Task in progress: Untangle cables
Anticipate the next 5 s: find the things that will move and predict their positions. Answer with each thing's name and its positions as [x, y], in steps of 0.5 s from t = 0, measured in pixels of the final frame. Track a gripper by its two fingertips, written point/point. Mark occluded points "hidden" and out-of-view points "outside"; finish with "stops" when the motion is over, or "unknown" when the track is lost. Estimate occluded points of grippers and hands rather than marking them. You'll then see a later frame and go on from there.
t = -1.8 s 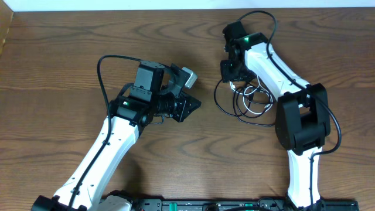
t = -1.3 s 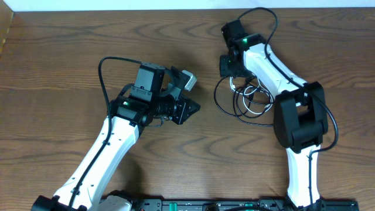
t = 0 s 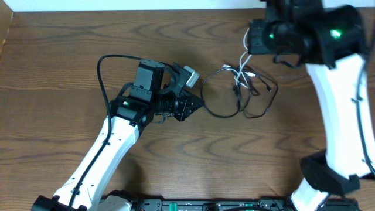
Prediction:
white cable: [244, 60] [250, 65] [253, 67] [253, 67] [253, 67] [253, 67] [254, 66] [226, 84] [206, 101] [202, 106] [200, 111]
long black cable: [236, 93] [244, 94] [241, 96] [239, 97] [238, 97] [238, 97] [240, 96] [215, 97] [191, 101] [181, 105] [174, 109]
short black cable: [252, 91] [250, 97] [248, 96] [247, 96] [247, 96] [247, 96] [249, 96] [224, 97] [202, 103] [194, 109] [188, 115]
robot's left gripper: [200, 99]/[204, 102] [221, 104]/[225, 109] [225, 100]/[230, 105] [226, 97]/[233, 103] [232, 101]/[240, 108] [232, 100]/[241, 105] [233, 102]/[238, 104] [205, 105]/[206, 105] [176, 78]/[177, 79] [179, 73]/[180, 73] [178, 73]/[179, 73]
robot's right gripper: [256, 38]/[256, 38] [272, 40]/[272, 40] [283, 41]/[283, 41] [284, 41]/[284, 41] [284, 41]/[284, 41] [284, 41]/[284, 41] [284, 41]/[284, 41] [301, 39]/[301, 39] [300, 45]/[311, 46] [251, 59]/[270, 58] [217, 84]/[232, 81]

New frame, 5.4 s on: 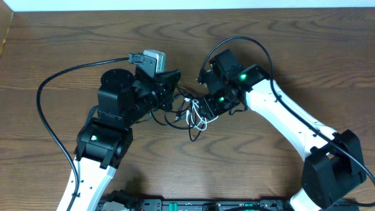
white cable: [199, 114] [199, 115] [205, 118] [225, 112] [286, 82] [296, 88] [287, 76] [291, 84] [294, 83] [267, 86] [262, 79]
long black cable: [175, 109] [175, 109] [179, 107] [186, 102] [200, 89] [190, 99] [184, 105] [181, 110] stops
short black cable: [189, 117] [189, 117] [194, 120] [213, 116] [274, 93] [275, 96] stops
robot's left gripper: [178, 73]/[179, 73] [178, 73]/[179, 73] [178, 73]/[179, 73] [174, 72]/[175, 73] [155, 65]/[157, 66] [126, 61]/[128, 61] [131, 72]/[135, 72] [137, 75]/[141, 75] [148, 77]/[152, 77] stops
robot's right gripper: [200, 114]/[212, 108] [196, 119]/[210, 112] [198, 119]/[204, 116] [238, 109]/[238, 109] [319, 90]/[319, 90] [332, 94]/[332, 94] [299, 77]/[299, 77] [338, 28]/[338, 28] [341, 35]/[341, 35] [262, 42]/[262, 42] [231, 61]/[264, 54]

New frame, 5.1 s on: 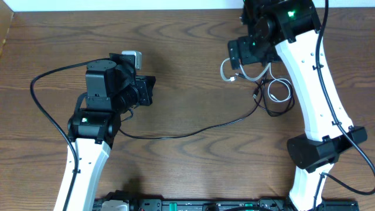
white cable: [261, 78] [262, 74] [262, 74] [262, 74] [263, 74] [264, 74] [289, 64] [347, 68] hidden hidden hidden
robot's left gripper: [150, 77]/[154, 78] [150, 80]/[154, 80] [151, 81]/[154, 81] [151, 89]/[155, 89] stops
robot's right gripper: [237, 63]/[271, 58] [249, 54]/[280, 57] [257, 48]/[284, 59] [259, 57]/[281, 71] [279, 66]/[279, 66] [273, 58]/[273, 58] [319, 23]/[319, 23] outside outside outside outside

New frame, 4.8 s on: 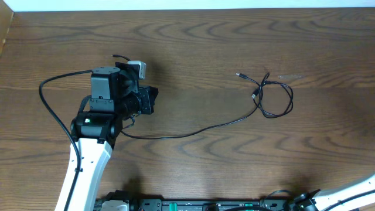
robot's right gripper: outside outside outside outside outside outside outside [362, 52]/outside [291, 60]/[324, 59] [274, 66]/[306, 62] [256, 99]/[284, 94]

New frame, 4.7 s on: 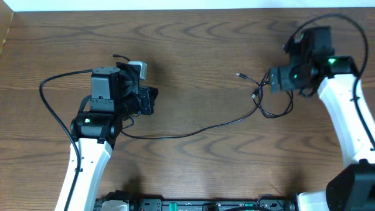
short black cable: [274, 97] [274, 97] [274, 97] [274, 99] [272, 96] [277, 91] [284, 85] [319, 94] [360, 107] hidden hidden
robot's left gripper: [153, 90]/[157, 90] [153, 90]/[157, 90] [153, 90]/[157, 90] [153, 90]/[157, 90] [153, 93]/[157, 93] [157, 98]/[161, 99] [163, 106]/[168, 107] [164, 106]/[169, 108] [166, 107]/[171, 108] [167, 107]/[172, 109] [168, 105]/[174, 107]
robot's right gripper: [269, 83]/[300, 80] [254, 103]/[281, 98] [254, 104]/[275, 101] [258, 103]/[258, 103] [266, 90]/[266, 90] [306, 31]/[306, 31] [315, 31]/[315, 31] outside outside outside outside

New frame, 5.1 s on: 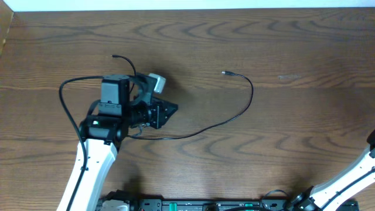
robot's left gripper: [172, 104]/[178, 107] [188, 107]/[194, 111] [187, 106]/[193, 111] [186, 105]/[194, 111] [169, 100]/[179, 104] [134, 101]/[145, 101] [110, 104]/[121, 102] [108, 109]/[118, 106] [104, 112]/[114, 107] stops
robot's right gripper: outside outside outside outside [351, 51]/outside [253, 56]/[283, 50] [207, 94]/[228, 76] [181, 136]/[193, 113] [174, 152]/[181, 129] [165, 150]/[169, 125] [167, 145]/[169, 131]

